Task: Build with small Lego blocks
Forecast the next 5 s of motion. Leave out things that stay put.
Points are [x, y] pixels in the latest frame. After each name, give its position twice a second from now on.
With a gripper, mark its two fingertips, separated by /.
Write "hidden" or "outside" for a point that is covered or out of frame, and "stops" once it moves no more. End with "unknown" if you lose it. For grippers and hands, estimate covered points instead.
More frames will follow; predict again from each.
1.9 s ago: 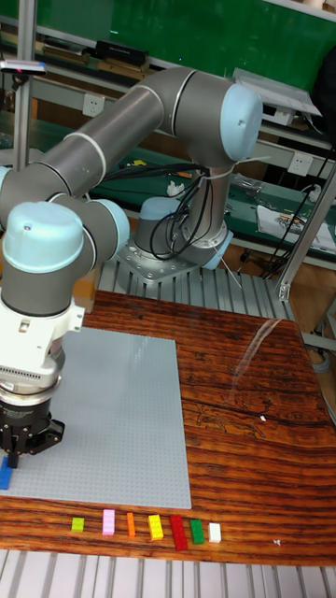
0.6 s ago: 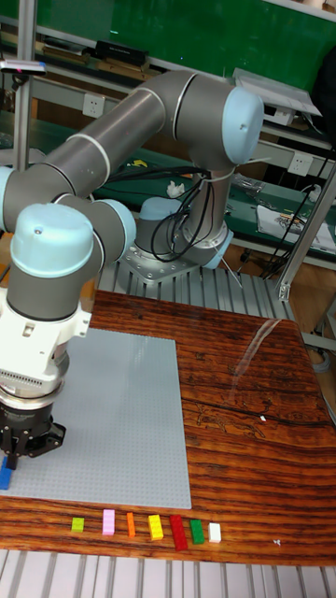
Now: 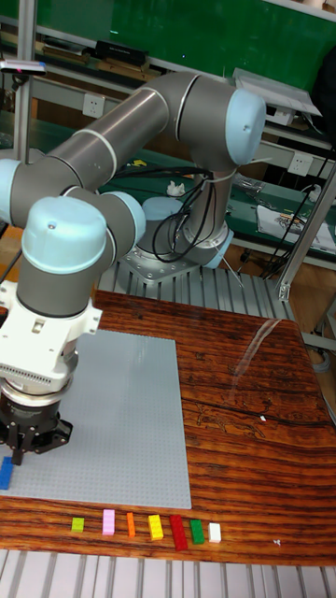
black two-finger gripper: [14, 464]/[19, 465] [28, 478]/[41, 479] [43, 491]/[62, 493] [54, 504]/[77, 506] [60, 515]/[83, 518] [66, 527]/[88, 529] [70, 533]/[91, 535] [70, 531]/[92, 533] [70, 529]/[91, 531] [69, 528]/[89, 530] [69, 528]/[88, 529]

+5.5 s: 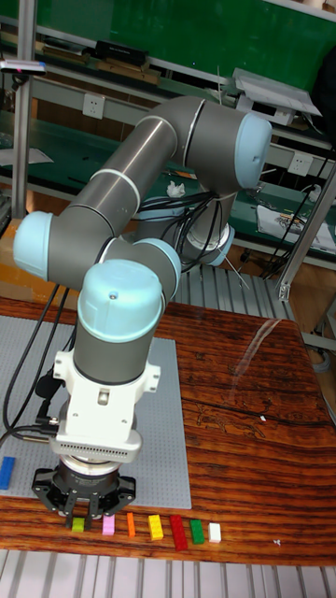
lime green Lego brick: [78, 524] [78, 524] [77, 524] [75, 524] [64, 518] [41, 507] [34, 492] [26, 478] [20, 467] [23, 467] [26, 468]
black two-finger gripper: [68, 527]/[88, 529] [69, 527]/[87, 529] [68, 527]/[85, 528] [67, 526]/[84, 528] [55, 520]/[72, 522] [33, 508]/[50, 511] [26, 494]/[42, 497] [18, 479]/[34, 483] [13, 468]/[28, 471] [15, 468]/[30, 471] [19, 469]/[34, 472]

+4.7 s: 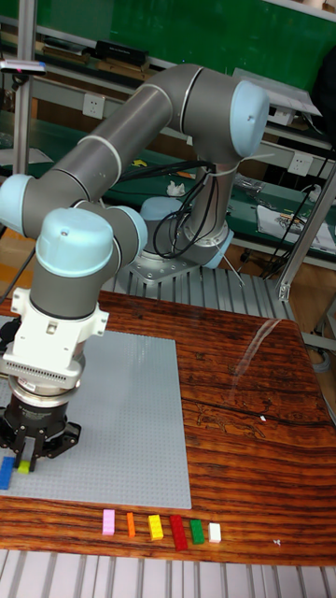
lime green Lego brick: [24, 467] [28, 469] [32, 470] [31, 473] [29, 476] [29, 478] [29, 481] [29, 484] [29, 484] [29, 484] [18, 495]
black two-finger gripper: [16, 468]/[32, 471] [21, 470]/[36, 473] [24, 471]/[40, 474] [23, 474]/[38, 477] [21, 477]/[37, 479] [21, 480]/[37, 482] [21, 483]/[37, 485] [22, 486]/[38, 487] [22, 487]/[38, 488] [22, 487]/[38, 488] [9, 496]/[27, 497]

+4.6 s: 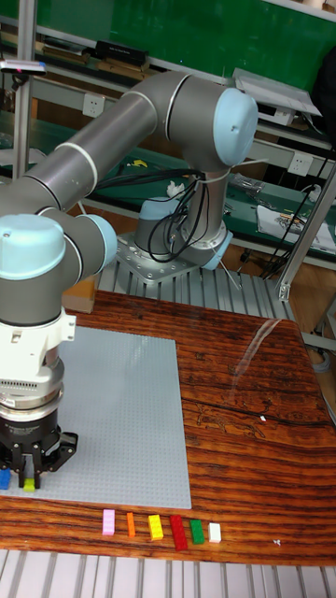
lime green Lego brick: [29, 484] [15, 498] [14, 493] [16, 484] [17, 474] [19, 471] [21, 470] stops
blue Lego brick: [6, 473] [6, 472] [5, 469] [3, 465] [2, 462] stops
black two-finger gripper: [22, 487]/[38, 488] [5, 498]/[25, 499] [4, 493]/[23, 495] [7, 484]/[24, 487] [9, 476]/[25, 479] [11, 473]/[27, 477] [13, 472]/[29, 475] stops

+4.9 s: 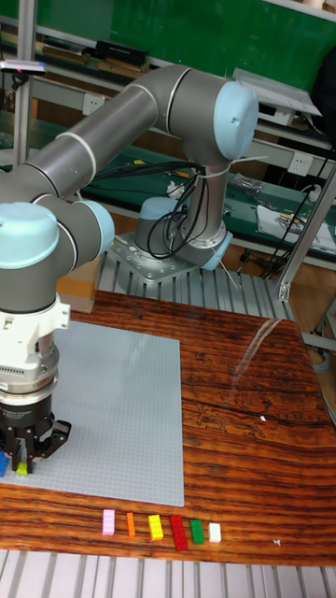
lime green Lego brick: [22, 469] [22, 469] [20, 468] [10, 465] [6, 464] stops
black two-finger gripper: [14, 471]/[30, 473] [14, 471]/[30, 473] [12, 470]/[28, 473] [4, 467]/[19, 471] [0, 466]/[18, 470] [0, 465]/[19, 469] [0, 461]/[12, 463] [1, 457]/[6, 458] [0, 465]/[3, 467] [0, 469]/[2, 471] [1, 468]/[3, 470]

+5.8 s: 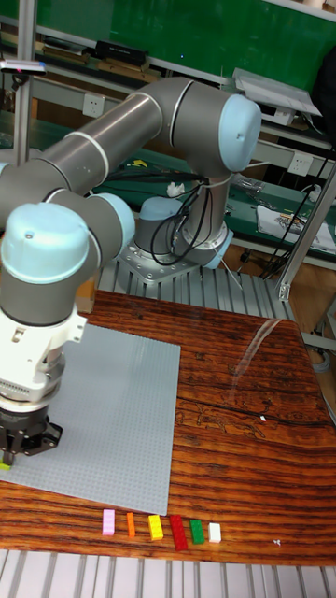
black two-finger gripper: [5, 463]/[10, 465] [3, 463]/[7, 464] [1, 462]/[2, 463] [0, 458]/[0, 460] [0, 451]/[0, 453] [0, 453]/[0, 455] [0, 458]/[0, 459] stops

